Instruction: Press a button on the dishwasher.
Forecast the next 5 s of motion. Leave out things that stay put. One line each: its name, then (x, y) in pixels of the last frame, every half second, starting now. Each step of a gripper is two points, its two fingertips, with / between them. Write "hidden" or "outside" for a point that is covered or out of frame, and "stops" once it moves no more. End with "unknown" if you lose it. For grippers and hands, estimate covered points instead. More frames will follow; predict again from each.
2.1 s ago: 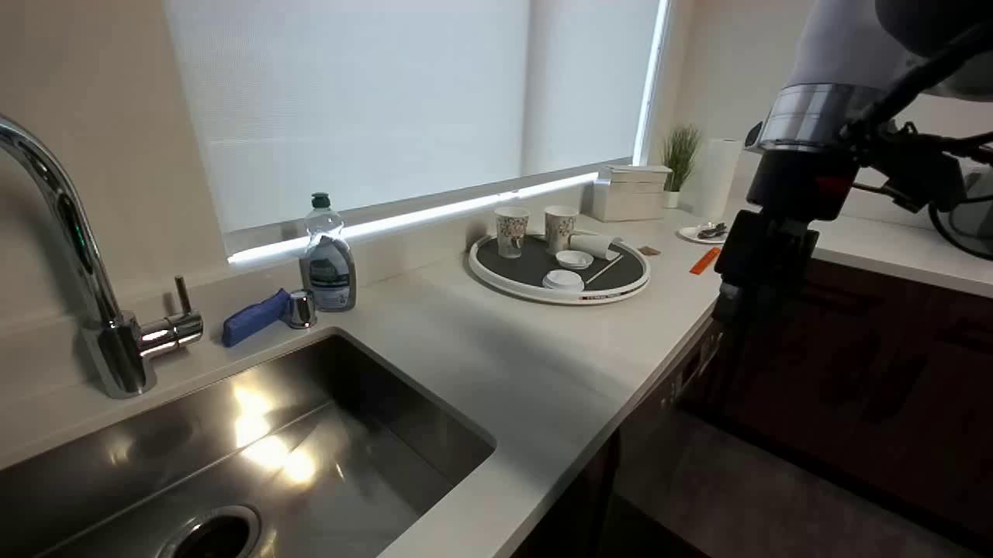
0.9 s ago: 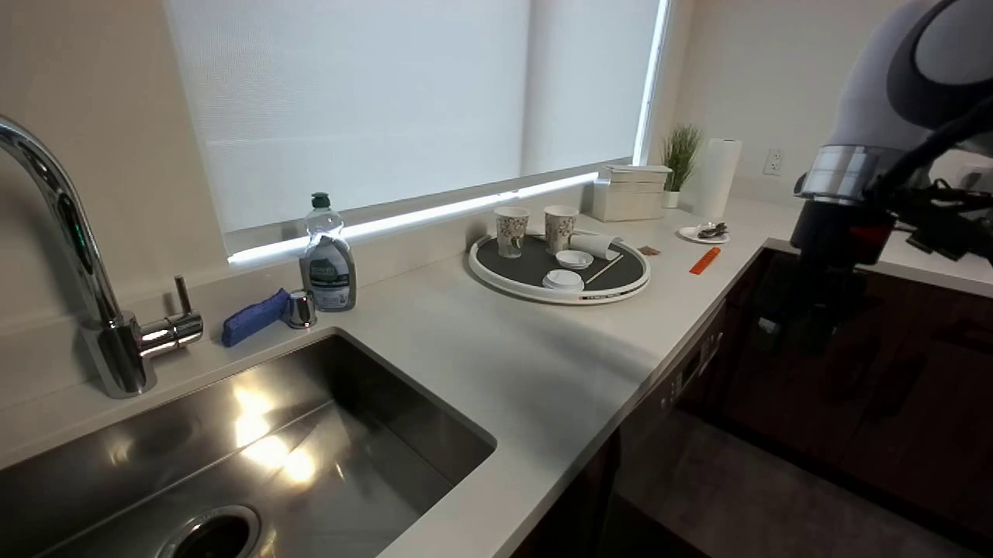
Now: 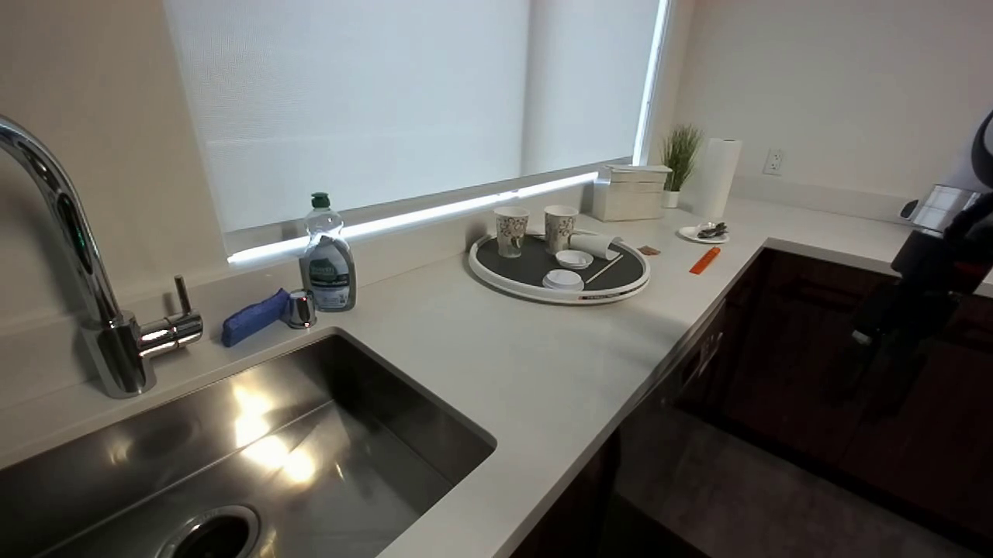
gripper: (890, 358)/(854, 360) (888, 363)/(851, 365) (835, 373)/(807, 385) (770, 368)/(752, 388) (749, 371)/(735, 392) (740, 378)/(726, 397) (718, 388)/(708, 402) (692, 393)/(690, 396) (678, 390)/(677, 390) stops

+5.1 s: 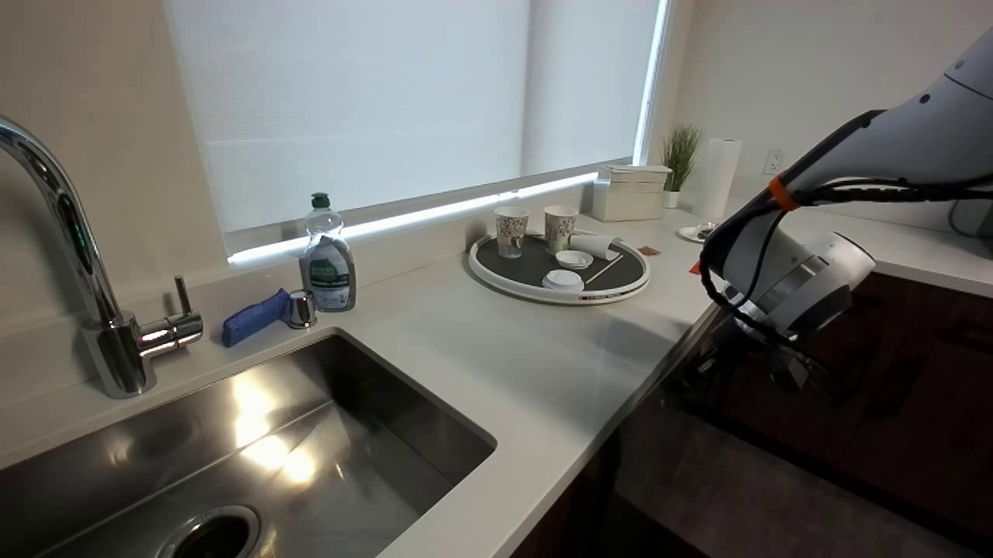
gripper: (675, 392)/(675, 392) (675, 392)/(675, 392) (675, 392)/(675, 392) (675, 392)/(675, 392) (675, 392)/(675, 392) (676, 393)/(676, 393) (676, 393)/(676, 393) (676, 393)/(676, 393) (682, 392)/(682, 392) (698, 393)/(697, 393) (710, 379)/(701, 391)

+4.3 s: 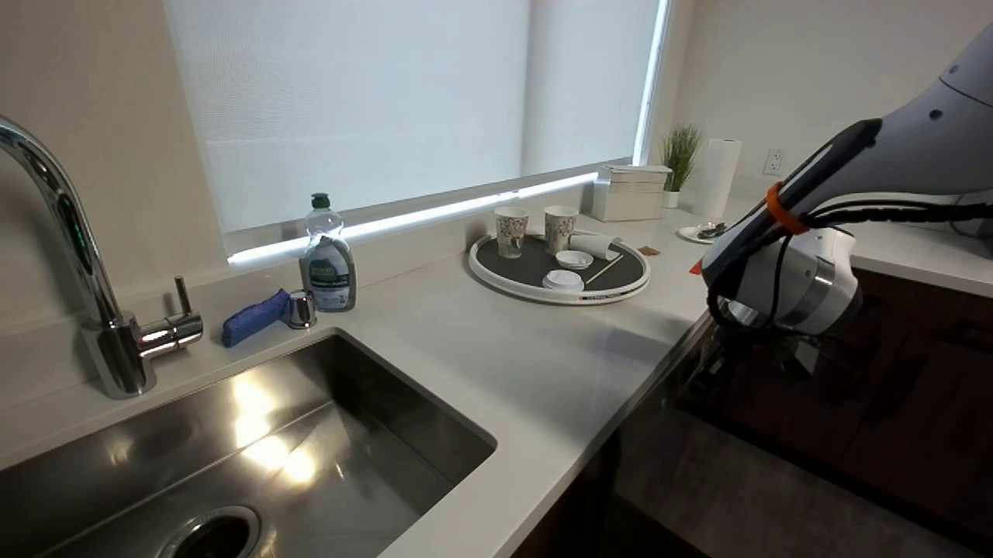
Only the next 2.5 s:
gripper: (693, 393)/(693, 394) (705, 384)/(699, 391) (718, 371)/(704, 390) (734, 365)/(717, 386) (748, 352)/(729, 373) (751, 343)/(733, 364)

